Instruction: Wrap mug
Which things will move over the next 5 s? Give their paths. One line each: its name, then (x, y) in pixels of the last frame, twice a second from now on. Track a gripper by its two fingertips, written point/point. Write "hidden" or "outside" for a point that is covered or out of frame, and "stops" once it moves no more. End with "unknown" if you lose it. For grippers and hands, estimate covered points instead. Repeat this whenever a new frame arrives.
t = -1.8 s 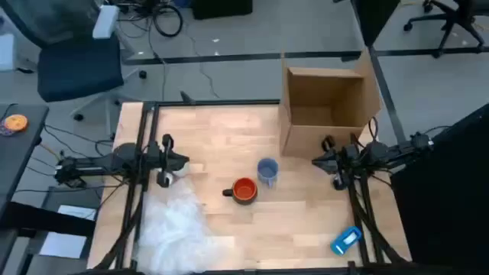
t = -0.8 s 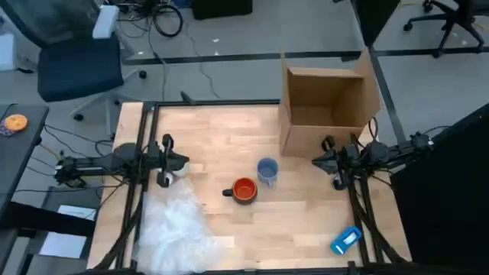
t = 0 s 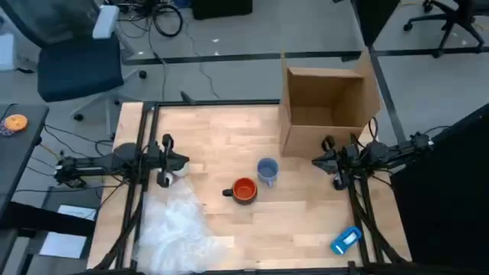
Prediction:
cardboard box: (327, 108) (327, 108) (327, 108) (327, 108) (327, 108) (328, 108) (318, 112) (296, 112) (287, 115) stops
left gripper: (189, 158)/(189, 160) (189, 158)/(189, 160) (189, 158)/(189, 160) (187, 159)/(187, 161) (177, 160)/(176, 162) (157, 159)/(156, 160) (154, 162)/(153, 163) (163, 167)/(161, 168) (183, 180)/(182, 182) (188, 180)/(187, 182) (195, 179)/(194, 181)
right gripper: (312, 160)/(312, 163) (312, 160)/(312, 163) (312, 160)/(312, 163) (312, 160)/(312, 163) (315, 158)/(315, 161) (323, 154)/(324, 156) (315, 173)/(316, 176) (290, 178)/(291, 180) (277, 191)/(277, 193) (312, 184)/(312, 187) (319, 172)/(320, 175)

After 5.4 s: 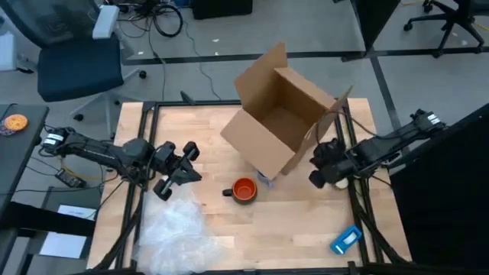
left gripper: (202, 177)/(201, 180) (204, 178)/(203, 180) (205, 178)/(205, 180) (209, 178)/(208, 180) (216, 176)/(216, 179) (225, 173)/(225, 175) stops
right gripper: (310, 160)/(311, 162) (313, 158)/(314, 160) (329, 136)/(330, 139) (341, 119)/(342, 121) (334, 123)/(335, 129) (316, 137)/(317, 152) (317, 132)/(318, 146) (318, 127)/(320, 141) (318, 122)/(319, 135) (312, 118)/(312, 131) (316, 126)/(318, 130)

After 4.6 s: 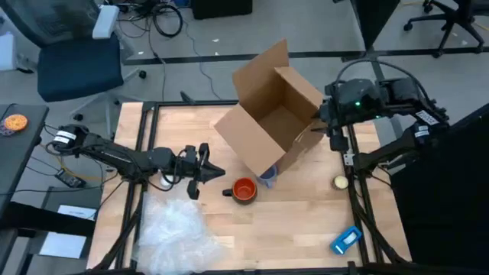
cardboard box: (276, 112) (277, 108) (279, 105) (274, 101) (269, 98) (264, 94) (261, 96) stops
left gripper: (225, 172)/(225, 174) (225, 172)/(225, 174) (230, 173)/(230, 176) (231, 172)/(231, 174) (232, 170)/(232, 173) (233, 169)/(233, 171) (233, 171)/(233, 173) (234, 175)/(234, 177) (235, 189)/(235, 191) (215, 219)/(213, 221) (198, 234)/(195, 238)
right gripper: (311, 118)/(310, 130) (318, 128)/(319, 131) (323, 121)/(325, 124) (309, 118)/(311, 121) (296, 115)/(297, 118) (282, 112)/(283, 115) (279, 100)/(275, 110) (284, 107)/(281, 124) (317, 188)/(329, 202) (309, 216)/(317, 229) (297, 226)/(302, 238)

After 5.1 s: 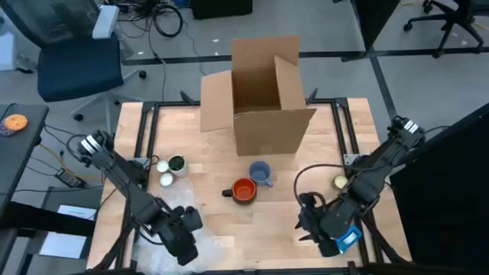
bubble wrap sheet: (176, 229) (179, 229) (182, 229) (184, 228) (184, 228) (185, 228) (189, 220) (194, 209) (194, 202) (200, 215) (194, 224)
left gripper: (195, 236)/(192, 241) (198, 236)/(194, 243) (200, 236)/(196, 245) (201, 234)/(198, 248) (205, 228)/(200, 241) (207, 226)/(202, 236) (204, 206)/(205, 209) (204, 194)/(206, 196) (201, 184)/(204, 186) (212, 223)/(212, 227) (211, 238)/(208, 244)
right gripper: (295, 228)/(299, 240) (276, 245)/(280, 256) (260, 258)/(264, 269) (253, 255)/(254, 266) (249, 252)/(250, 264) (249, 252)/(250, 264) (244, 244)/(245, 256) (237, 233)/(237, 245) (231, 222)/(231, 233) (241, 225)/(242, 235) (238, 229)/(238, 238)

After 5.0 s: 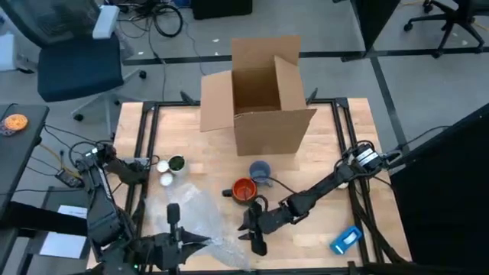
bubble wrap sheet: (194, 224) (194, 224) (194, 225) (193, 226) (191, 227) (193, 229) (195, 230) (196, 230) (198, 230) (204, 230) (215, 230)
left gripper: (211, 238)/(208, 244) (211, 236)/(208, 243) (212, 234)/(209, 241) (196, 252)/(192, 257) (181, 270)/(176, 273) (183, 272)/(178, 273) (184, 273)/(179, 273) (183, 270)/(179, 273) (185, 268)/(181, 273) (189, 265)/(185, 273) (200, 260)/(199, 273)
right gripper: (238, 229)/(238, 238) (232, 236)/(233, 243) (227, 243)/(228, 248) (233, 238)/(235, 242) (239, 232)/(241, 236) (242, 228)/(243, 232) (242, 227)/(244, 230) (241, 227)/(243, 230) (241, 225)/(242, 229) (253, 224)/(254, 227) (281, 233)/(283, 236)

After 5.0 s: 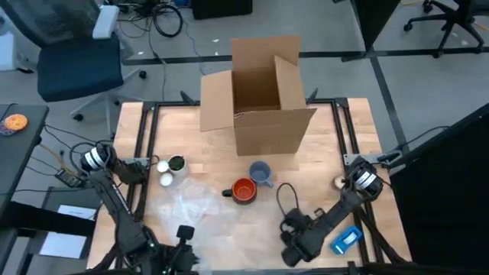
bubble wrap sheet: (215, 230) (217, 229) (215, 228) (216, 227) (216, 226) (215, 225) (215, 224) (213, 218) (211, 213) stops
left gripper: (200, 260)/(199, 273) (199, 243)/(196, 254) (201, 241)/(196, 253) (204, 237)/(199, 250) (206, 237)/(202, 249) (208, 241)/(204, 251) (209, 241)/(206, 251) (211, 233)/(207, 243) (209, 224)/(206, 235) (209, 231)/(206, 246) (226, 235)/(224, 249)
right gripper: (281, 233)/(283, 236) (291, 227)/(293, 230) (261, 237)/(263, 240) (270, 225)/(272, 228) (271, 223)/(272, 226) (260, 232)/(261, 235) (256, 226)/(257, 229) (256, 213)/(257, 217) (256, 209)/(258, 212) stops

